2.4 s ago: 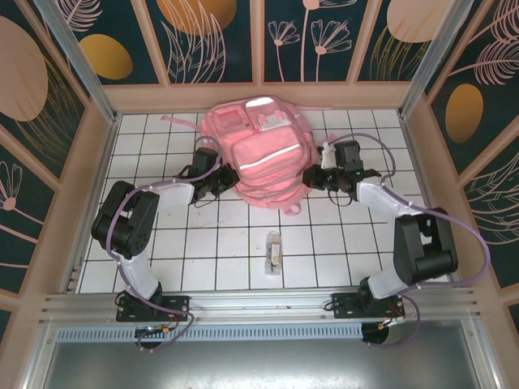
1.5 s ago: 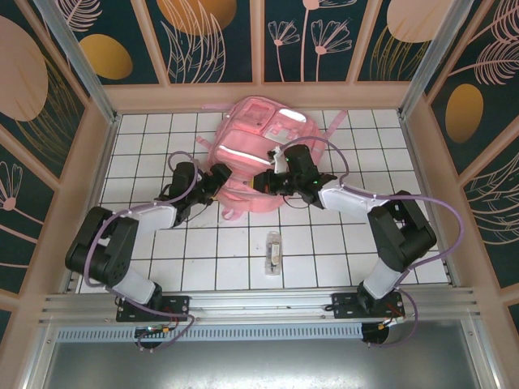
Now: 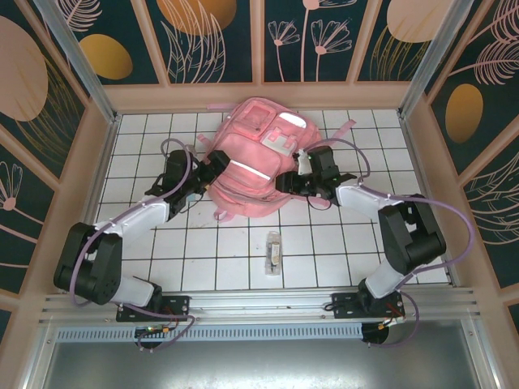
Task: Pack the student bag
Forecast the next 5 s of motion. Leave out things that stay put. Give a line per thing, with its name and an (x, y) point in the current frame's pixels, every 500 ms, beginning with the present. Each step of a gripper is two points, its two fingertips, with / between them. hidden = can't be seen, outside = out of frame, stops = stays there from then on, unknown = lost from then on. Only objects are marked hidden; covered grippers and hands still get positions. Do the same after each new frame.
pink backpack: (261, 157) (263, 156) (265, 155) (272, 154) (288, 155) (287, 155) (285, 155) (283, 155) (280, 157) stops
robot's left gripper: (212, 176)/(227, 159) (236, 187)/(248, 172) (235, 186)/(248, 170) (245, 180)/(255, 165) (251, 159)/(251, 158) (253, 157)/(254, 156) (250, 156)/(251, 155) (249, 156)/(250, 155) (249, 157)/(249, 156) (243, 161)/(244, 161) (244, 164)/(245, 163)
robot's right gripper: (276, 184)/(284, 185) (275, 184)/(275, 184) (276, 165)/(276, 165) (273, 160)/(273, 160) (277, 173)/(277, 173) (267, 183)/(278, 187) (258, 185)/(268, 185) (266, 186)/(266, 186) (311, 177)/(312, 177) (292, 161)/(304, 163) (272, 168)/(284, 173)

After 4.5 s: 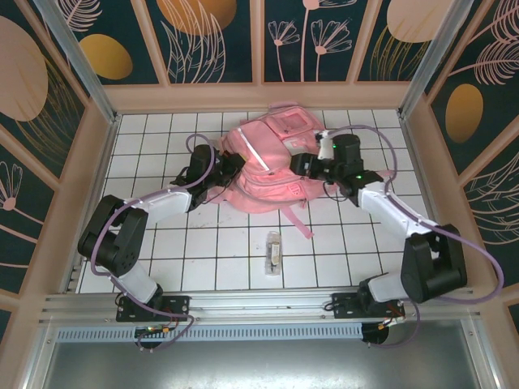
robot's left gripper: (243, 161)/(244, 161) (244, 164)/(245, 163) (246, 166)/(247, 164) (230, 161)/(243, 155) (245, 178)/(256, 176) (242, 183)/(254, 182) (245, 184)/(257, 185) (250, 183)/(261, 183) (256, 183)/(263, 183) (261, 183)/(265, 183) (265, 183)/(273, 182)
robot's right gripper: (291, 161)/(303, 163) (272, 168)/(283, 173) (260, 180)/(271, 184) (275, 177)/(287, 184) (287, 171)/(294, 177) (282, 169)/(282, 169) (279, 161)/(279, 161) stops

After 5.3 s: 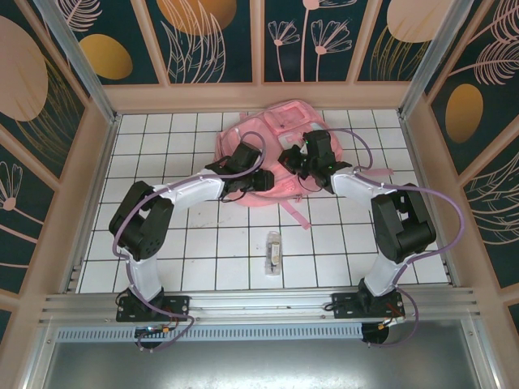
pink backpack: (278, 152) (279, 152) (277, 152) (280, 160) (291, 162) (294, 160) (292, 160) (275, 153) (272, 151) stops
robot's left gripper: (260, 181)/(270, 181) (266, 182)/(267, 182) (238, 177)/(239, 177) (252, 191)/(253, 191) (310, 185)/(310, 185) (307, 193)/(307, 193) (248, 174)/(248, 174) (260, 186)/(261, 186) (298, 185)/(298, 185) (294, 187)/(295, 187) (260, 174)/(260, 174)
robot's right gripper: (280, 158)/(280, 158) (281, 159)/(281, 159) (283, 160)/(283, 160) (295, 140)/(295, 140) (310, 150)/(319, 157) (310, 171)/(311, 172) (309, 170)/(309, 171) (306, 152)/(306, 153) (315, 148)/(326, 157) (301, 160)/(301, 160) (299, 156)/(299, 156)

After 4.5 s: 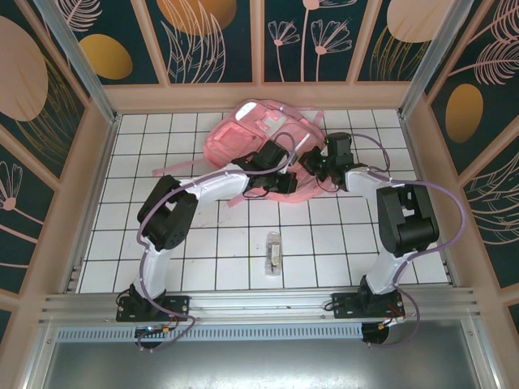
small clear plastic stationery case: (274, 253) (274, 253) (274, 253) (274, 253) (274, 253) (274, 253) (273, 241) (305, 195) (339, 166) (350, 171) (347, 171)
robot's left gripper: (294, 187)/(295, 187) (260, 173)/(260, 173) (225, 175)/(249, 172) (200, 161)/(228, 157) (196, 167)/(223, 163) (194, 168)/(222, 164) (196, 167)/(224, 162) (221, 150)/(242, 150) (270, 155)/(286, 163) (282, 164)/(297, 176) (280, 166)/(295, 178)
robot's right gripper: (301, 160)/(301, 160) (299, 156)/(299, 156) (294, 146)/(314, 159) (263, 219)/(293, 221) (263, 250)/(291, 251) (265, 255)/(282, 256) (267, 247)/(280, 248) (293, 183)/(305, 187) (348, 155)/(357, 162) (349, 164)/(356, 170) (347, 161)/(355, 167)

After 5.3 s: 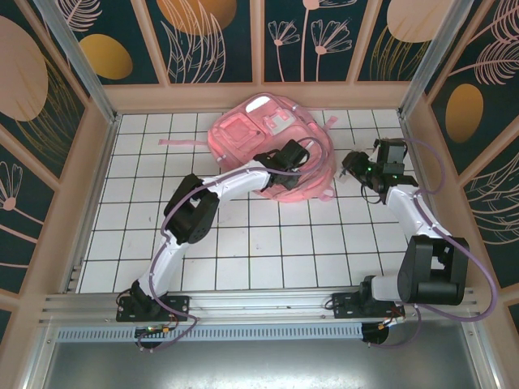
small clear plastic stationery case: (346, 171) (324, 163) (301, 156) hidden hidden hidden hidden hidden hidden hidden hidden
light blue sticky note pad: hidden hidden (184, 192) (184, 192) (184, 192) (184, 192) (184, 192) (184, 192) (184, 192) (211, 165) (234, 169)
robot's left gripper: (286, 172)/(288, 173) (281, 151)/(282, 151) (281, 148)/(282, 148) (283, 147)/(284, 147) (274, 140)/(281, 140) (211, 146)/(238, 141) (166, 186)/(192, 176) (171, 198)/(196, 191) (179, 194)/(189, 192) (206, 164)/(214, 158) (230, 169)/(238, 163)
robot's right gripper: (347, 161)/(354, 167) (329, 156)/(335, 162) (292, 141)/(299, 152) (292, 144)/(294, 145) (291, 148)/(300, 156) (328, 138)/(349, 152) (324, 144)/(346, 157) (315, 149)/(338, 161) (308, 151)/(331, 161) (291, 155)/(313, 162) (310, 139)/(321, 143)

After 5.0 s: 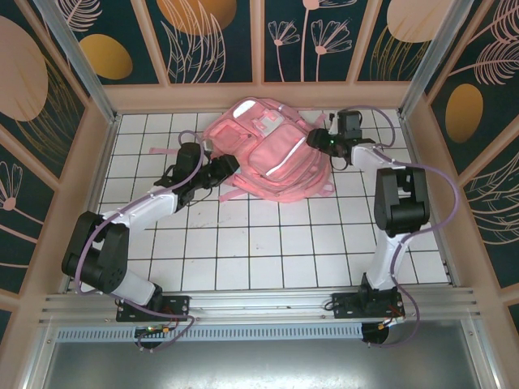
pink backpack: (266, 150) (267, 155) (252, 156) (239, 157) (237, 158) (241, 158) (242, 157) (252, 157) (258, 156) stops
light blue sticky note pad: (234, 169) (233, 171) (240, 175) (246, 178) hidden hidden hidden hidden hidden hidden hidden
robot's left gripper: (230, 169)/(238, 163) (230, 171)/(237, 165) (227, 166)/(234, 161) (263, 188)/(270, 184) (250, 165)/(260, 159) (241, 160)/(265, 150) (248, 168)/(272, 159) (220, 175)/(243, 164) (211, 180)/(233, 167) (202, 176)/(221, 162) (227, 180)/(231, 176)
robot's right gripper: (310, 139)/(321, 143) (308, 149)/(308, 150) (278, 147)/(278, 147) (261, 133)/(261, 133) (265, 142)/(265, 142) (270, 139)/(270, 140) (273, 139)/(273, 139) (291, 139)/(292, 140) (307, 142)/(316, 151) (265, 175)/(274, 180) (248, 186)/(257, 192)

